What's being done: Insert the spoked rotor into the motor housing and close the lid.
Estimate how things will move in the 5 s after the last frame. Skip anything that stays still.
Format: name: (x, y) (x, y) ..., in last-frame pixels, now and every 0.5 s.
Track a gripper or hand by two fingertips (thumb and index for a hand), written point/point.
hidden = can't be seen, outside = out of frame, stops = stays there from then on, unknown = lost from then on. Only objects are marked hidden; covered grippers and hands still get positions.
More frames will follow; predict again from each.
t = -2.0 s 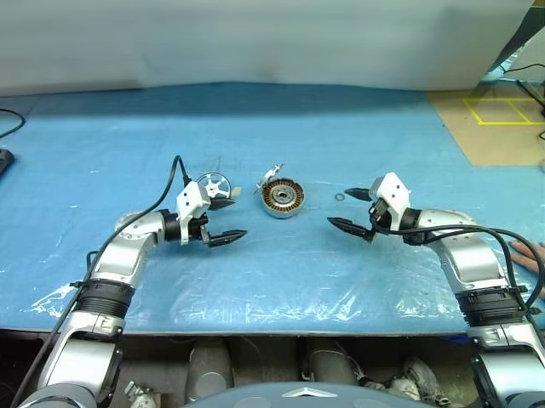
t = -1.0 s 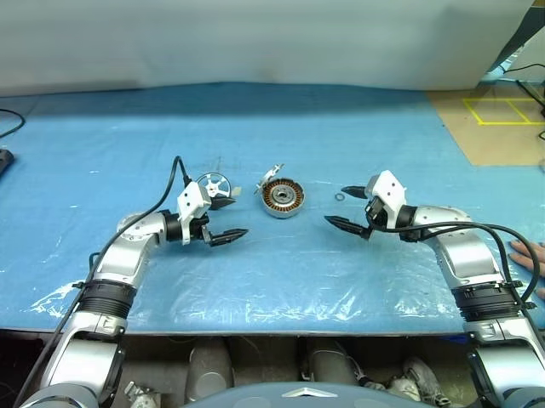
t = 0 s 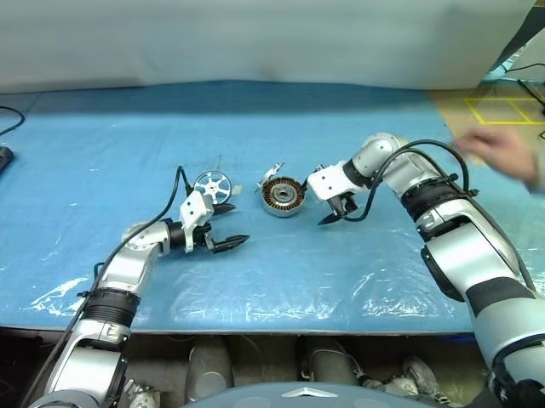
motor housing with copper coils and hinged lid: (281, 194) (279, 193) (259, 176) (248, 163) (244, 160) (243, 160) (243, 160) (259, 157) (261, 159) (276, 174) (281, 189)
left gripper: (236, 207)/(250, 236) (235, 209)/(250, 238) (234, 211)/(248, 239) (232, 213)/(247, 242) (230, 216)/(245, 245) (223, 219)/(240, 247) (221, 219)/(238, 247) (220, 219)/(238, 246) (221, 218)/(238, 245) (227, 218)/(244, 246) (227, 219)/(244, 247)
right gripper: (301, 189)/(318, 224) (290, 179)/(307, 214) (287, 181)/(304, 213) (275, 170)/(287, 202) (257, 156)/(261, 188) (252, 156)/(256, 183) (253, 167)/(254, 190) (259, 165)/(257, 186) (262, 166)/(267, 186) (278, 179)/(285, 196) (284, 195)/(287, 212)
human hand: (465, 154)/(454, 141) (289, 160)/(264, 155) (253, 151)/(241, 145) outside outside outside outside outside outside outside outside

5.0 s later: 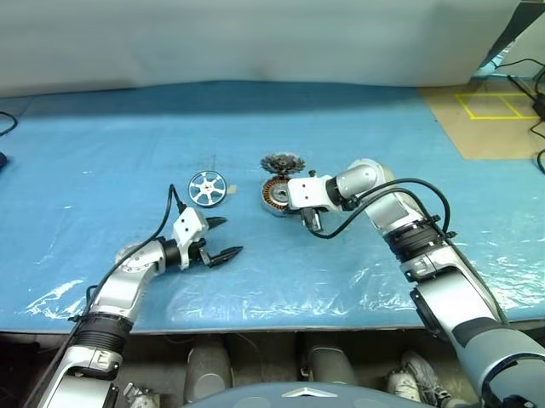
motor housing with copper coils and hinged lid: (281, 189) (285, 190) (287, 193) (289, 196) (289, 197) (290, 198) (293, 200) (297, 203) (285, 226) stops
right gripper: (284, 195)/(287, 212) (282, 191)/(284, 212) (287, 192)/(286, 212) (284, 184)/(284, 216) (285, 196)/(290, 233) (287, 202)/(293, 235) (292, 206)/(298, 229) (297, 207)/(303, 229) (284, 228)/(295, 252) (279, 229)/(295, 258) (308, 216)/(310, 242)

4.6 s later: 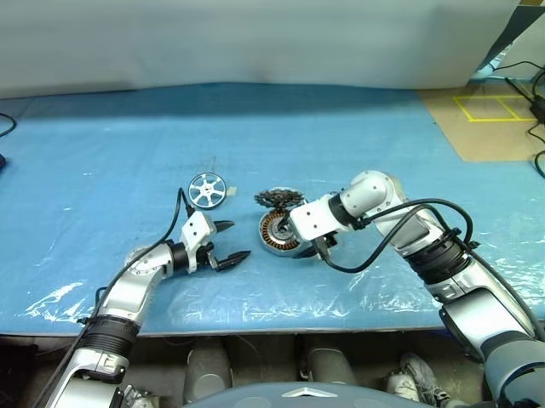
small dark ring washer: (334, 196) (336, 196) (338, 196) (338, 196) (339, 197) (338, 206) (321, 216) (305, 221) (297, 226) (289, 230) (287, 231)
right gripper: (278, 227)/(293, 258) (315, 213)/(315, 238) (348, 199)/(334, 218) (348, 193)/(331, 207) (343, 192)/(331, 202) (340, 203)/(333, 208) (321, 211)/(319, 220) (305, 216)/(304, 226) (296, 221)/(296, 230) (287, 226)/(289, 235) (285, 227)/(286, 235)

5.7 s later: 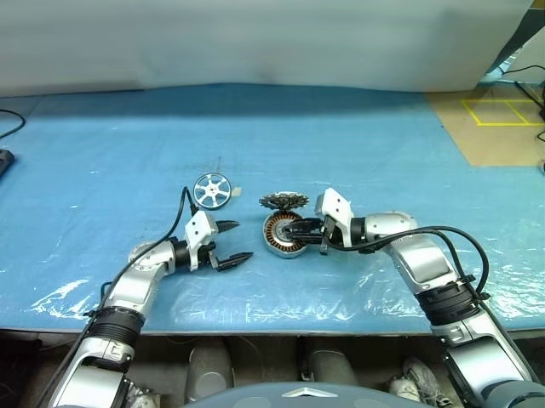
right gripper: (284, 226)/(285, 235) (286, 222)/(284, 239) (290, 212)/(281, 248) (289, 219)/(284, 242) (287, 226)/(286, 234) (285, 229)/(285, 233) stops

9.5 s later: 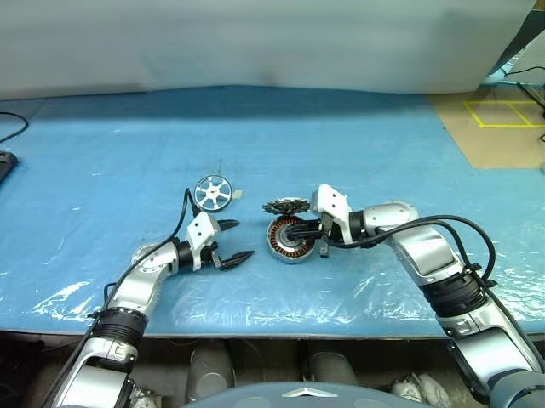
left gripper: (240, 223)/(255, 252) (239, 223)/(254, 252) (239, 223)/(254, 251) (237, 222)/(252, 250) (227, 217)/(240, 245) (221, 200)/(232, 227) (224, 162)/(227, 188) (220, 162)/(213, 184) (221, 172)/(209, 186) (225, 178)/(214, 189) (227, 187)/(215, 197)
right gripper: (285, 229)/(285, 234) (285, 232)/(285, 236) (286, 231)/(286, 235) (287, 232)/(287, 236) (288, 232)/(288, 236) (288, 230)/(288, 235) (286, 225)/(286, 229) (292, 223)/(292, 227) stops

